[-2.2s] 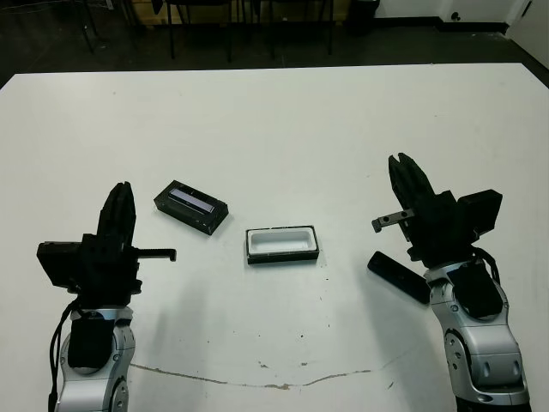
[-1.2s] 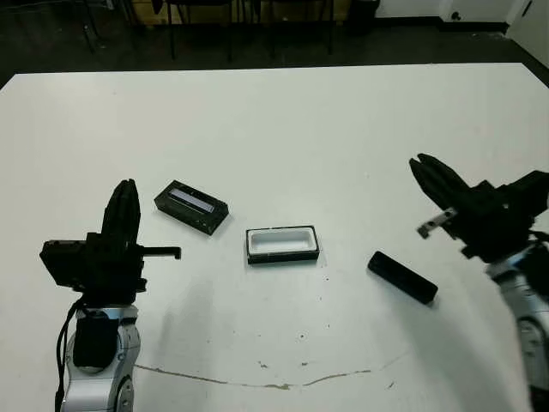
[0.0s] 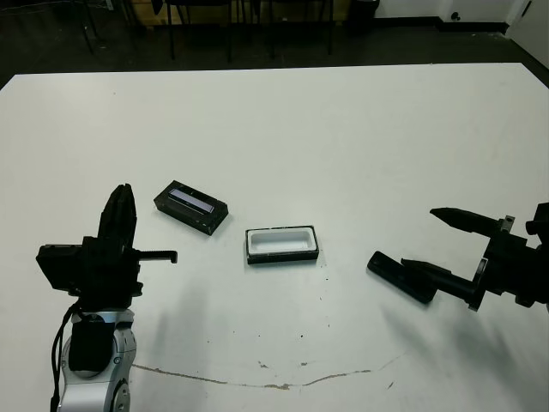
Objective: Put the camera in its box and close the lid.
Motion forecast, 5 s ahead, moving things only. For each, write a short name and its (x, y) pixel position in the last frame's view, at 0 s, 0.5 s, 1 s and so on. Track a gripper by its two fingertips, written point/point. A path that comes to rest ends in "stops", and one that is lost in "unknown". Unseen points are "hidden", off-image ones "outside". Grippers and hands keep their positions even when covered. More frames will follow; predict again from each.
right gripper: (401, 261)/(430, 211) (398, 276)/(425, 229) (395, 292)/(421, 247) (394, 300)/(419, 256) (398, 291)/(420, 254) (406, 278)/(416, 260) (414, 263)/(420, 256) (424, 239)/(434, 230) (415, 249)/(433, 227) (393, 281)/(421, 240) (378, 300)/(409, 255)

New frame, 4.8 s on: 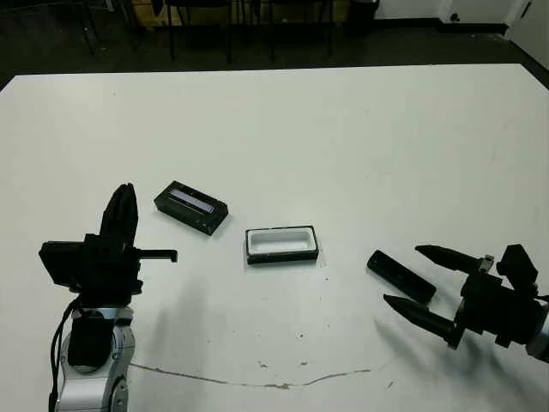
small black camera: (401, 277) (401, 277) (398, 280) (389, 297) (386, 303) stops
left gripper: (123, 185)/(131, 184) (121, 184)/(129, 183) (118, 183)/(127, 182) (115, 177)/(123, 176) stops
right gripper: (383, 295)/(415, 248) (375, 302)/(404, 259) (381, 290)/(405, 254) (392, 296)/(399, 275) (397, 274)/(398, 263) (398, 269)/(401, 247) (399, 289)/(404, 244) (401, 309)/(407, 240) (395, 321)/(405, 254) (390, 334)/(403, 267) (384, 346)/(401, 281)

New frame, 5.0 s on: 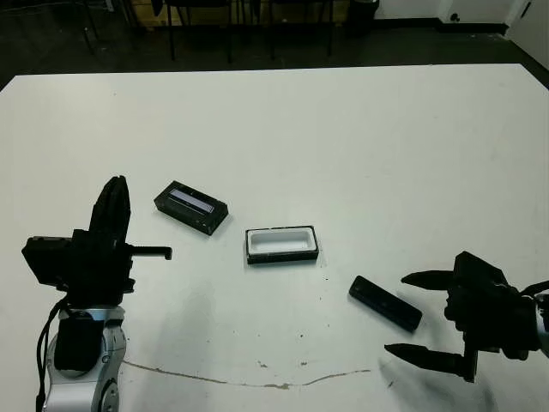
small black camera: (386, 303) (384, 305) (376, 310) (378, 296) (367, 287) (347, 283) (328, 278) stops
right gripper: (384, 346)/(401, 281) (385, 337)/(397, 295) (386, 324)/(391, 306) (387, 312)/(393, 294) (379, 282)/(384, 266) (365, 239)/(369, 226) (351, 196)/(353, 187) (348, 234)/(344, 203) (345, 268)/(336, 218) (348, 286)/(333, 225) (344, 295)/(334, 236)

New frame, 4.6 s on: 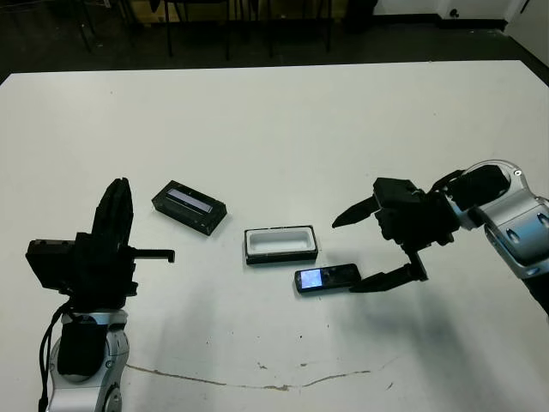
small black camera: (328, 278) (328, 278) (328, 278) (328, 281) (337, 272) (324, 196) (307, 189) (290, 214) (285, 231) (288, 234) (290, 238)
left gripper: (118, 179)/(126, 178) (117, 179)/(126, 178) (117, 179)/(125, 178) (118, 178)/(126, 177) (118, 178)/(126, 177) (121, 179)/(130, 178) (129, 181)/(138, 180) (131, 182)/(140, 181) (134, 183)/(143, 182) stops
right gripper: (349, 290)/(332, 227) (343, 296)/(335, 238) (337, 301)/(338, 249) (336, 294)/(336, 270) (354, 284)/(348, 258) (336, 215)/(339, 191) (320, 204)/(319, 181) (306, 225)/(300, 205) (302, 240)/(296, 219) (305, 242)/(299, 222) (307, 245)/(302, 226)

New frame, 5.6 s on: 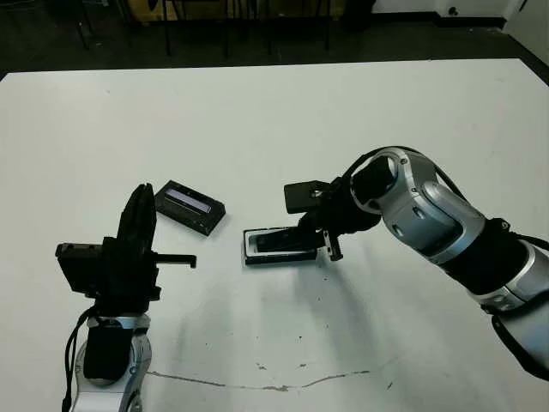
left gripper: (142, 185)/(150, 184) (142, 185)/(151, 185) (141, 187)/(150, 186) (140, 187)/(149, 187) (141, 188)/(149, 187) (138, 188)/(147, 187) (139, 187)/(148, 186) (139, 186)/(148, 185) (137, 185)/(145, 184) (167, 137)/(174, 140) (196, 129)/(202, 134)
right gripper: (302, 246)/(298, 227) (294, 245)/(290, 227) (300, 242)/(291, 218) (313, 223)/(304, 177) (316, 200)/(323, 129) (290, 223)/(314, 174) (281, 234)/(291, 214) (278, 243)/(281, 235) (293, 233)/(296, 225) (340, 190)/(346, 182) (365, 174)/(372, 168)

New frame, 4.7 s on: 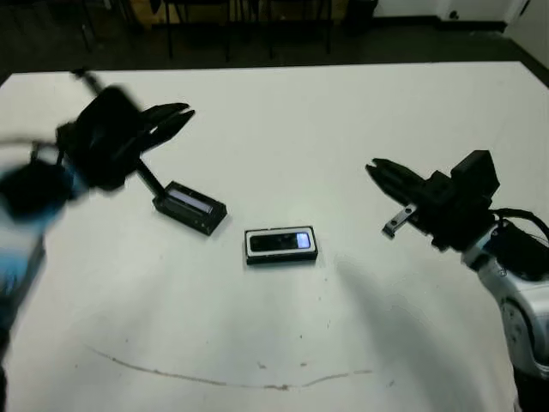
black box lid: (190, 207) (190, 208) (190, 209) (187, 212) (174, 215) (172, 213) (172, 212) (172, 212) (172, 212) (172, 212) hidden
left gripper: (189, 106)/(195, 112) (201, 144)/(207, 149) (213, 183)/(220, 186) (215, 215)/(222, 217) (186, 241)/(193, 243) (158, 271)/(165, 272) (162, 240)/(169, 241) (175, 194)/(183, 196) (171, 181)/(183, 181) (153, 184)/(188, 176) (134, 175)/(191, 165)
right gripper: (365, 167)/(372, 160) (365, 179)/(371, 173) (364, 192)/(370, 186) (364, 202)/(370, 197) (361, 203)/(367, 198) (364, 203)/(371, 198) (362, 204)/(369, 199) (358, 204)/(365, 199) (351, 205)/(357, 200) (344, 210)/(350, 205) (338, 215)/(344, 211)

